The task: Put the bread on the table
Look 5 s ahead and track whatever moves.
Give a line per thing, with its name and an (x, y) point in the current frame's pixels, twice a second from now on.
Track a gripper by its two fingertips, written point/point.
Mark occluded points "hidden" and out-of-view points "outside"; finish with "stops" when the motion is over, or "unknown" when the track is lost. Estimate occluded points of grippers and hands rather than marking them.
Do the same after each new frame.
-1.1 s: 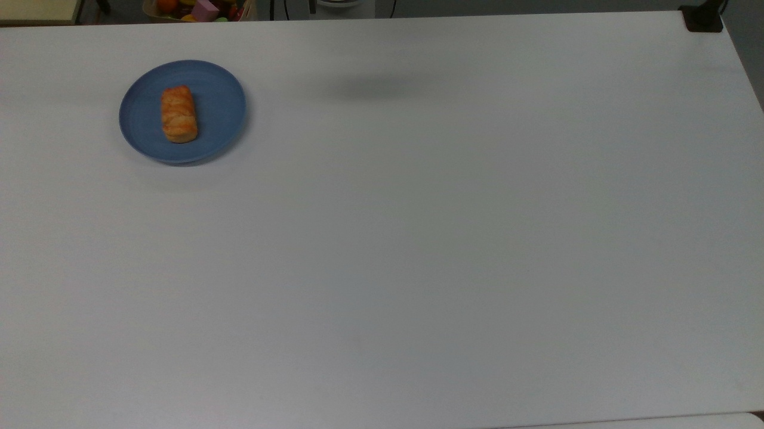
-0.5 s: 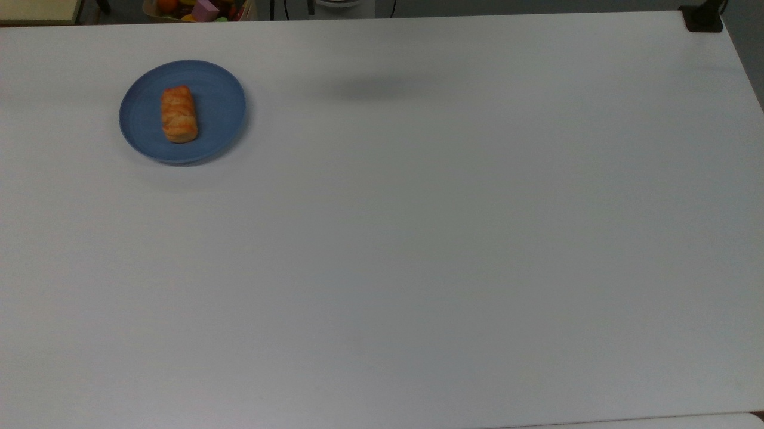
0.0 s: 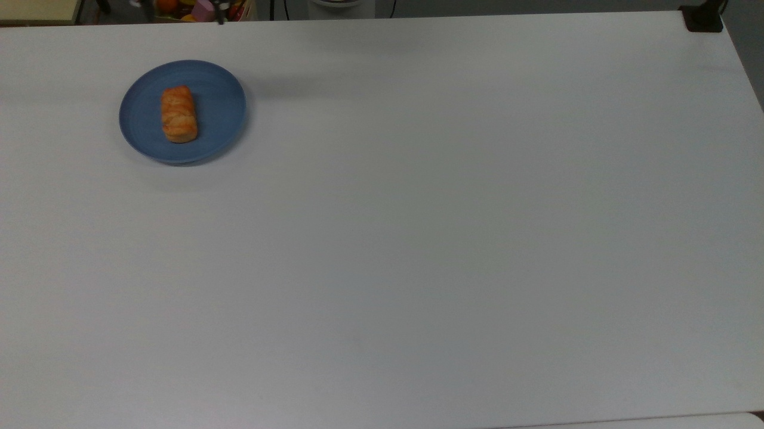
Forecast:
golden bread roll: (179, 114) (179, 114) (179, 114) (179, 115) (175, 114) (160, 92) (184, 78) (316, 97) (439, 87) (522, 69) (559, 66)
gripper: (152, 17)/(216, 20) (122, 54)/(179, 54) (146, 97)/(197, 95) (155, 118)/(197, 116) (168, 120)/(186, 120) (151, 92)/(167, 92) (165, 78)/(183, 78) (300, 101)/(317, 101) (434, 91)/(450, 91) (522, 73)/(537, 72) (552, 65)/(567, 63)

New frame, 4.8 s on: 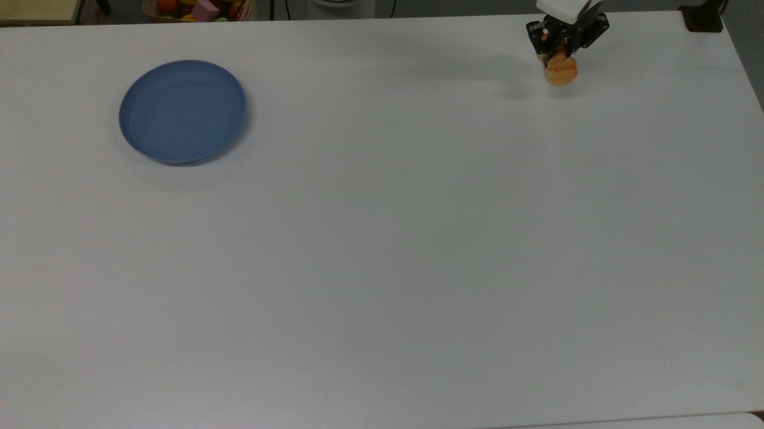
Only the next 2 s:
golden bread roll: (559, 60) (560, 72) (559, 80) stops
gripper: (547, 66)/(562, 64) (549, 79)/(565, 78) (539, 84)/(583, 82) (542, 75)/(589, 75) (490, 79)/(543, 81)

